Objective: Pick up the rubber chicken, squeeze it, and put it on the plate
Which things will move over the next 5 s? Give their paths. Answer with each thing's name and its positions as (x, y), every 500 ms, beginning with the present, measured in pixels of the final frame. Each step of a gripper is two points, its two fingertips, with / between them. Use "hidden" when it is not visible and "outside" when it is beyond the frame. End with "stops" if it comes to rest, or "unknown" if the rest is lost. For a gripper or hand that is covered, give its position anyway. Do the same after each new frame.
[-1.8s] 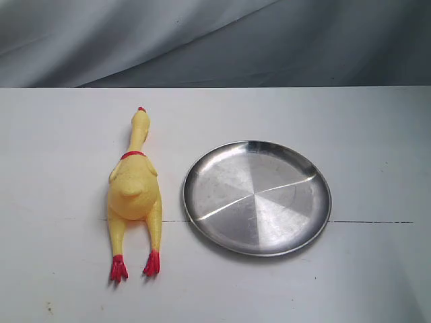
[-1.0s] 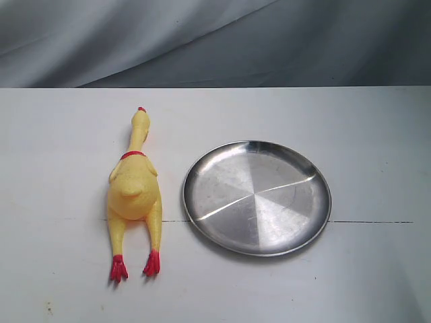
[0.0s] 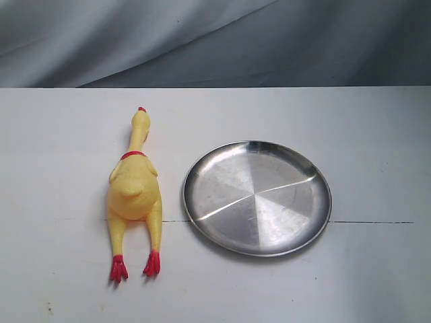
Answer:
robot's left gripper: outside outside outside outside outside outside outside outside (66, 172)/(67, 172) (84, 146)/(85, 146) (110, 212)/(119, 213)
robot's right gripper: outside outside (372, 138)/(372, 138) (336, 133)/(336, 133) (335, 132)/(335, 132) (333, 115)/(333, 115) (307, 124)/(307, 124) stops

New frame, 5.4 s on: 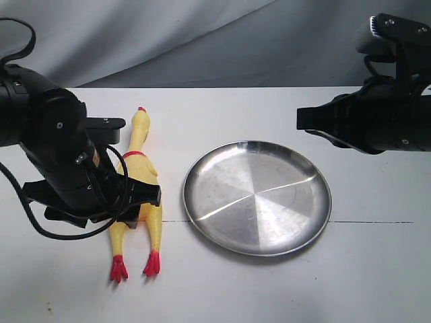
yellow rubber chicken: (135, 192) (135, 192) (135, 192) (131, 188) (130, 189) (125, 172) (125, 98) (179, 119) (207, 94) (213, 97) (221, 100)
robot's left gripper: (90, 223)/(138, 224) (90, 237)/(136, 241) (95, 236)/(138, 242) (90, 227)/(133, 229) (106, 233)/(136, 234) (104, 223)/(109, 223) (86, 129)/(89, 130) (139, 157)/(141, 159) (175, 133)/(177, 134) (180, 136)/(181, 137) (193, 144)/(194, 145)
robot's right gripper: (307, 125)/(307, 125) (307, 126)/(307, 126) (307, 126)/(307, 126) (307, 127)/(307, 127) (307, 127)/(307, 127) (308, 127)/(308, 127) (307, 127)/(307, 127) (279, 140)/(279, 140) (286, 80)/(286, 80) (262, 61)/(270, 92) (248, 47)/(263, 108)

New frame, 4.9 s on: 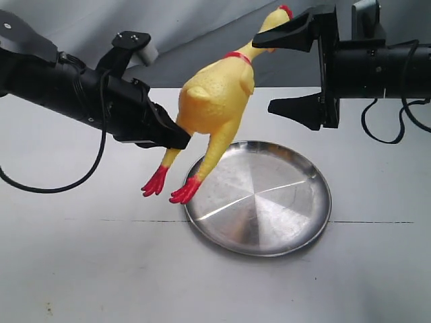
yellow rubber chicken: (217, 100) (239, 98) (242, 106) (245, 102) (242, 104) (242, 104) (242, 104) (242, 104) (242, 103) (241, 105) (237, 108)
robot's left gripper: (188, 142)/(189, 143) (204, 137)/(205, 138) (209, 144)/(211, 145) (212, 143)/(213, 143) stops
robot's right gripper: (251, 44)/(267, 105) (244, 49)/(252, 113) (227, 55)/(239, 116) (232, 80)/(238, 102) (228, 58)/(242, 117) (232, 77)/(238, 102) (231, 74)/(238, 104) (227, 58)/(241, 116) (231, 78)/(237, 102) (231, 74)/(238, 106) (232, 56)/(245, 114)

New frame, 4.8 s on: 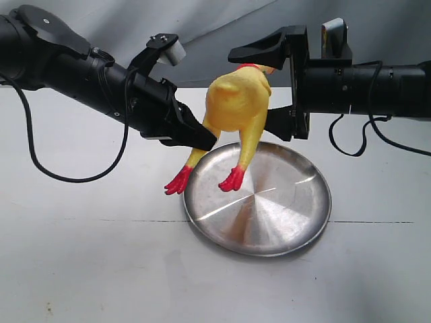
yellow rubber chicken: (238, 107) (236, 110) (234, 115) (231, 131) (252, 168) (255, 177) (260, 194) stops
robot's left gripper: (214, 143)/(215, 144) (211, 147)/(211, 147) (211, 147)/(211, 147) (212, 162)/(213, 162) (230, 194)/(231, 194) (235, 203)/(236, 203) (227, 215)/(237, 223) (212, 178)/(231, 194) (123, 22)/(123, 22) outside outside
robot's right gripper: (227, 59)/(241, 116) (281, 61)/(292, 115) (307, 90)/(307, 90) outside outside outside outside outside (411, 47)/(411, 47) outside outside

